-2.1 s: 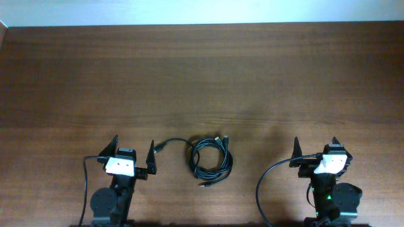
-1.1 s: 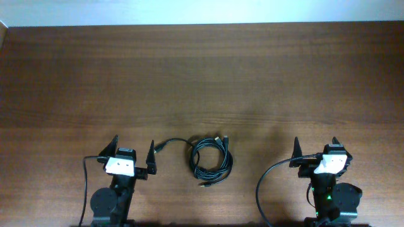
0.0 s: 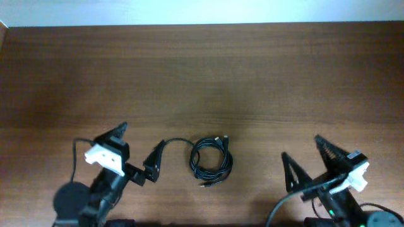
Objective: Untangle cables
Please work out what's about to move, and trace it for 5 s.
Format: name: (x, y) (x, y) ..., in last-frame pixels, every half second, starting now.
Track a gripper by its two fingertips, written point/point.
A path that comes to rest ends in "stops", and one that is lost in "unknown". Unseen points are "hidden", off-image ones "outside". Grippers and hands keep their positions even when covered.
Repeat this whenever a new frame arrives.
black cable: (211, 161) (211, 161) (211, 161) (211, 161) (211, 161) (210, 161) (208, 162) (208, 153) (206, 131) (203, 123) (202, 125)
black cable with silver plug: (207, 158) (207, 158) (207, 158) (207, 158) (207, 159) (207, 160) (206, 160) (205, 151) (204, 131) (201, 125) (199, 127)
black cable: (211, 161) (211, 161) (211, 161) (211, 161) (211, 161) (210, 162) (208, 163) (206, 157) (203, 137) (198, 129) (196, 131)
robot's left gripper: (127, 122)/(162, 139) (127, 122)/(162, 138) (128, 135)/(158, 148) (187, 146)/(198, 154) (183, 155)/(196, 160) (193, 155)/(204, 159) (193, 162)/(200, 164) (198, 157)/(198, 157) (212, 84)/(212, 84) (207, 76)/(207, 76) (206, 79)/(206, 79)
robot's right gripper: (285, 154)/(314, 138) (273, 147)/(297, 144) (226, 153)/(253, 138) (242, 146)/(274, 137) (257, 147)/(292, 140) (259, 149)/(293, 143) (261, 149)/(293, 143) (263, 149)/(290, 144) (271, 147)/(295, 145) (227, 147)/(243, 131) (214, 127)/(225, 116)

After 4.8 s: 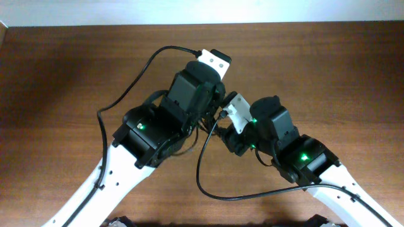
black cable: (202, 125) hidden (199, 123) (231, 104) (240, 106) (243, 107) (236, 119) (229, 138) (225, 172) (222, 165) (212, 136)
black cable with silver plug: (199, 127) hidden (196, 126) (226, 110) (233, 112) (236, 112) (231, 124) (225, 142) (222, 177) (218, 171) (203, 150)
black cable: (196, 131) hidden (194, 131) (223, 113) (230, 115) (234, 115) (227, 129) (222, 148) (221, 180) (217, 175) (203, 155)
robot's left gripper: (206, 79)/(206, 79) (206, 79)/(206, 79) (185, 79)/(211, 93) (200, 93)/(219, 104) (227, 88)/(239, 97) (237, 88)/(242, 92) (211, 109)/(211, 109) (199, 107)/(199, 107) (198, 118)/(198, 118) stops
robot's right gripper: (214, 130)/(227, 116) (206, 127)/(213, 120) (210, 129)/(210, 129) (242, 121)/(242, 121) (245, 123)/(245, 123) (248, 123)/(248, 123) (252, 126)/(252, 126) (228, 156)/(229, 154) (242, 168)/(253, 159) (239, 160)/(239, 160) (280, 72)/(280, 72)

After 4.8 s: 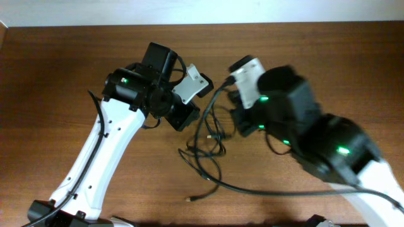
black cable: (211, 142) (214, 126) (217, 109) (239, 107) (262, 107) (262, 107) (263, 104) (273, 67) (254, 76) (236, 86) (230, 106)
black cable with silver plug: (205, 154) (199, 140) (193, 125) (214, 118) (237, 113) (237, 113) (239, 111) (263, 71) (230, 91) (199, 111) (199, 126)
black cable: (205, 159) (198, 147) (192, 135) (214, 125) (239, 117) (239, 117) (240, 114) (264, 74) (230, 98) (199, 120) (203, 125)
robot's left gripper: (198, 118)/(198, 118) (222, 117)/(233, 142) (214, 137)/(215, 138) (233, 130)/(233, 131) (199, 80)/(226, 101) (180, 89)/(210, 105) (180, 89)/(210, 106) (189, 92)/(218, 110) (252, 85)/(262, 101) (186, 91)/(186, 91) (144, 83)/(144, 83)
robot's right gripper: (232, 92)/(232, 92) (276, 77)/(276, 77) (320, 83)/(320, 83) (343, 98)/(343, 98) (296, 113)/(309, 108) (281, 86)/(290, 82) (275, 100)/(281, 98) (283, 34)/(283, 34) (260, 60)/(260, 60) (312, 50)/(312, 50) (274, 79)/(289, 70)

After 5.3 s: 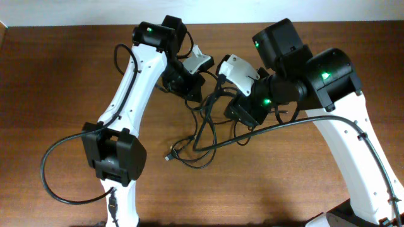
black cable: (226, 117) (229, 115) (220, 110) (225, 117) (225, 117) (228, 117) (235, 109) (246, 110) (287, 125) (312, 132) (325, 125)
black cable with silver plug: (199, 134) (203, 133) (196, 126) (202, 132) (202, 132) (198, 132) (208, 117) (218, 126) (253, 155) (275, 165) (229, 131)
black cable: (205, 127) (210, 127) (201, 121) (203, 125) (203, 125) (201, 125) (208, 115) (212, 121) (243, 147) (264, 159) (219, 127)
robot's left gripper: (200, 100)/(200, 100) (203, 105)/(203, 105) (183, 95)/(183, 95) (174, 65)/(193, 73) (149, 61)/(171, 65) (151, 61)/(174, 66) (158, 62)/(181, 68) (208, 83)/(220, 96) (211, 99)/(221, 112) (267, 140)/(262, 158) (188, 100)/(188, 100)
robot's right gripper: (226, 115)/(237, 98) (232, 103)/(232, 103) (318, 94)/(323, 92) (239, 114)/(258, 95) (217, 91)/(233, 77) (226, 107)/(226, 107) (222, 98)/(222, 98) (219, 80)/(219, 80) (347, 92)/(347, 92) (334, 82)/(334, 82) (349, 77)/(349, 77)

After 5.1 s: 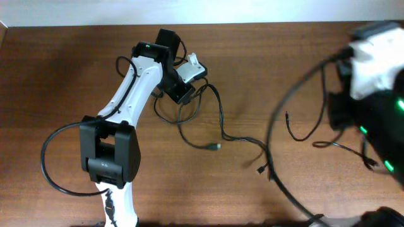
black cable: (328, 123) (363, 102) (385, 72) (400, 70) (401, 96) hidden (373, 124) (387, 119) stops
black cable with silver plug: (218, 123) (227, 120) (237, 124) (245, 127) (247, 129) (238, 127) (222, 123) (211, 121) (212, 121) stops
black cable: (208, 119) (218, 119) (227, 122) (234, 126) (236, 128) (230, 126) (219, 124) (218, 128) (223, 129) (227, 127) (227, 125)
robot's left gripper: (190, 99)/(190, 99) (205, 105)/(205, 105) (223, 115)/(223, 115) (229, 121)/(229, 121) (229, 121)/(230, 121) (216, 95)/(216, 95) (179, 78)/(199, 94) (118, 84)/(132, 87) (136, 96)/(149, 100) stops
robot's right gripper: (336, 60)/(336, 60) outside outside outside outside (298, 55)/(324, 52) (254, 143)/(274, 133) (204, 158)/(209, 151) (182, 160)/(192, 149) (172, 163)/(181, 159) (194, 131)/(201, 127)

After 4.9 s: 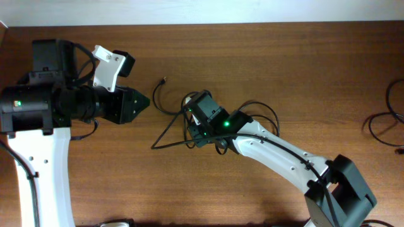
black cable with silver plug: (213, 120) (219, 129) (227, 134) (242, 130) (264, 117) (262, 122) (281, 125) (288, 129) (284, 128) (279, 124) (237, 101)
black cable: (226, 125) (229, 128) (234, 131) (248, 129) (273, 120) (271, 125) (288, 124) (296, 128) (294, 125) (292, 115) (249, 91)
robot's left gripper: (137, 99)/(149, 102) (140, 101)/(151, 104) (187, 104)/(191, 110) (221, 77)/(228, 99) (238, 83)/(239, 103) (255, 73)/(260, 92) (248, 96)/(254, 105) (274, 96)/(280, 119) (283, 85)/(289, 106) (292, 87)/(292, 87) (177, 68)/(177, 68)
robot's right gripper: (193, 131)/(202, 126) (208, 140)/(208, 140) (234, 110)/(234, 110) (235, 128)/(236, 128) (262, 93)/(262, 93) (262, 97)/(262, 97) (289, 92)/(289, 92) (293, 94)/(293, 94) (289, 85)/(289, 85) (292, 92)/(292, 92) (377, 94)/(377, 94)

